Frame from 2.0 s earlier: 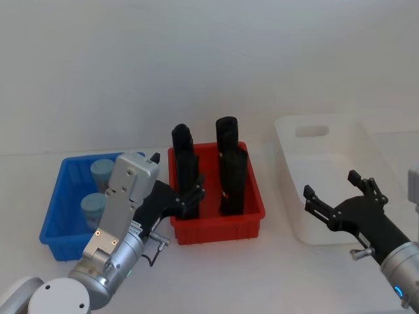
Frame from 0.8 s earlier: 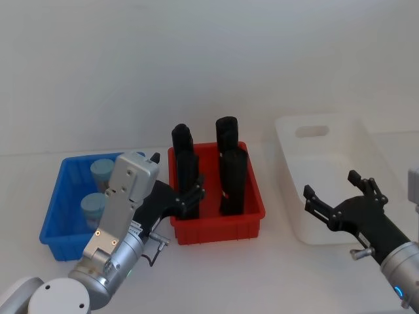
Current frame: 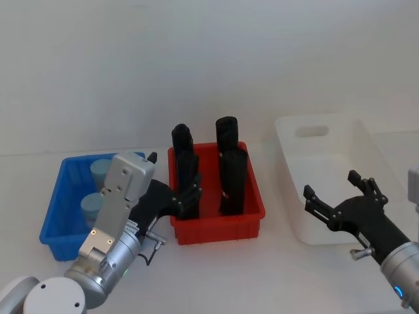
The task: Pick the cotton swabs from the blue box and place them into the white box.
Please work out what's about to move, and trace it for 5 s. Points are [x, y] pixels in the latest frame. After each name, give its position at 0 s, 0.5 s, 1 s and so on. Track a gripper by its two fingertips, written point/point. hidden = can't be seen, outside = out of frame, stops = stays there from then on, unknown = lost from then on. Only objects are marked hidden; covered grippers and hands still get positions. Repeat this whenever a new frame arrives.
cotton swab jar with light blue lid: [96, 213] hidden hidden [96, 213] [96, 213] [95, 213] [90, 211] [90, 205] [99, 186] [126, 177] [158, 175]
left gripper: [154, 155]/[198, 177] [128, 156]/[172, 173] [106, 161]/[148, 174] [90, 171]/[130, 181] [77, 183]/[117, 190] [70, 192]/[108, 197] [72, 195]/[103, 199] [74, 187]/[104, 190] [85, 165]/[114, 172] [116, 150]/[143, 163] [150, 146]/[176, 163]

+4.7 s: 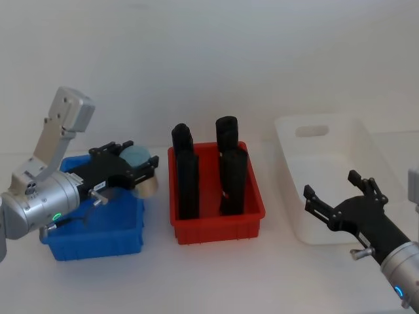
cotton swab jar with light blue lid: [139, 172] [175, 178] [206, 183] [214, 185] [217, 186] [217, 186] [218, 185] [218, 185] [217, 185] [216, 184] [217, 181]
left gripper: [130, 143]/[156, 159] [169, 148]/[193, 167] [202, 151]/[225, 173] [213, 153]/[233, 176] [216, 154]/[236, 177] [217, 154]/[237, 177] [217, 154]/[237, 177] [217, 154]/[237, 177] [216, 154]/[237, 176] [214, 153]/[235, 178] [210, 151]/[233, 186]
right gripper: [308, 189]/[352, 174] [308, 189]/[352, 174] [307, 189]/[352, 174] [298, 194]/[341, 175] [273, 207]/[312, 180] [246, 218]/[281, 184] [229, 215]/[262, 182] [212, 213]/[243, 179] [200, 208]/[228, 178] [196, 202]/[220, 179] [200, 200]/[225, 177]

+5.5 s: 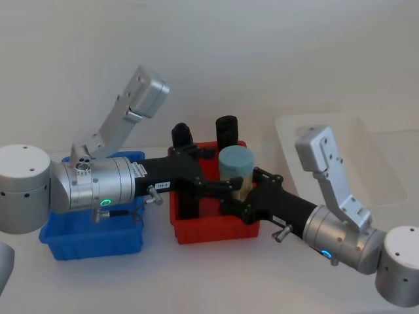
cotton swab jar with light blue lid: [236, 175] [280, 163] [327, 152] [355, 149] [357, 168] [349, 196] [347, 202] [344, 208] stops
right gripper: [224, 198]/[252, 173] [261, 179]/[296, 164] [304, 161]/[342, 156] [333, 156]/[370, 155] [341, 157]/[376, 155] [342, 156]/[377, 150] [345, 148]/[384, 141] [348, 140]/[391, 133] [350, 135]/[394, 128] [349, 136]/[394, 128] [345, 141]/[390, 133]

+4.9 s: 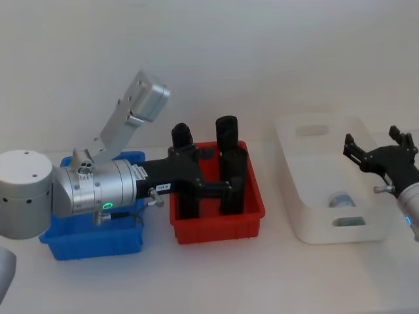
left gripper: [211, 152]/[239, 182] [202, 153]/[234, 183] [189, 155]/[227, 181] [176, 155]/[217, 180] [163, 155]/[207, 178] [157, 155]/[202, 177] stops
right gripper: [348, 137]/[393, 129] [332, 158]/[376, 147] [314, 181]/[359, 167] [311, 184]/[356, 170] [309, 188]/[353, 173] [306, 189]/[350, 174] [300, 189]/[343, 173] [283, 184]/[322, 165] [258, 181]/[291, 159] [236, 188]/[265, 162] [221, 183]/[248, 160]

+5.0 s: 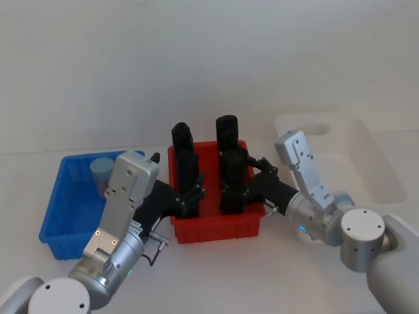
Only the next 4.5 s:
black roll of bags: [233, 182] [233, 182] [232, 179] [248, 155] [264, 130] [292, 120] [315, 130] [329, 149] [330, 177] [331, 186]
right gripper: [221, 183]/[248, 160] [217, 178]/[241, 157] [219, 171]/[240, 158] [234, 145]/[258, 134] [250, 120]/[277, 110] [278, 107]/[308, 99] [300, 115]/[334, 109] [314, 130]/[351, 126] [310, 138]/[352, 127] [311, 139]/[354, 126]

